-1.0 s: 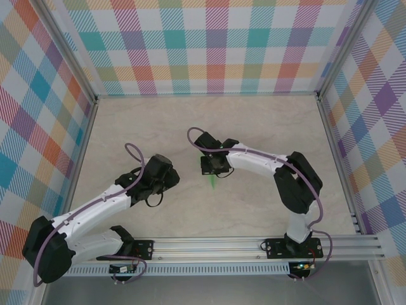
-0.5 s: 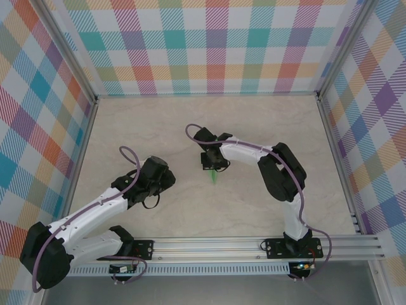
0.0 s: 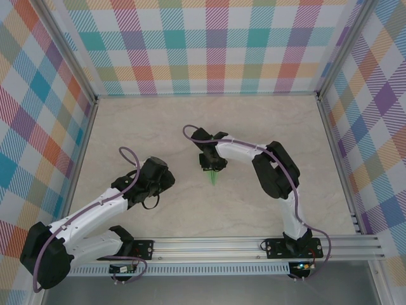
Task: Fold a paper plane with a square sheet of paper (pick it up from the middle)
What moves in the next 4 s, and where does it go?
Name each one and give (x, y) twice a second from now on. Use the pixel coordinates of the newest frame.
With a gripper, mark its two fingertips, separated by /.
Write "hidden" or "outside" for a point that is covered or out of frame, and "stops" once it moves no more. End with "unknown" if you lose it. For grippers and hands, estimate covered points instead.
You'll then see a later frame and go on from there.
robot's left gripper: (162, 183)/(170, 178) (161, 183)/(169, 178) (160, 183)/(168, 179) (138, 178)/(159, 171) (109, 172)/(131, 161) (121, 159)/(142, 154) (126, 154)/(147, 150) stops
robot's right gripper: (209, 168)/(214, 168) (206, 168)/(214, 167) (205, 160)/(219, 159) (250, 136)/(276, 140) (277, 156)/(300, 159) (266, 146)/(288, 146) stops

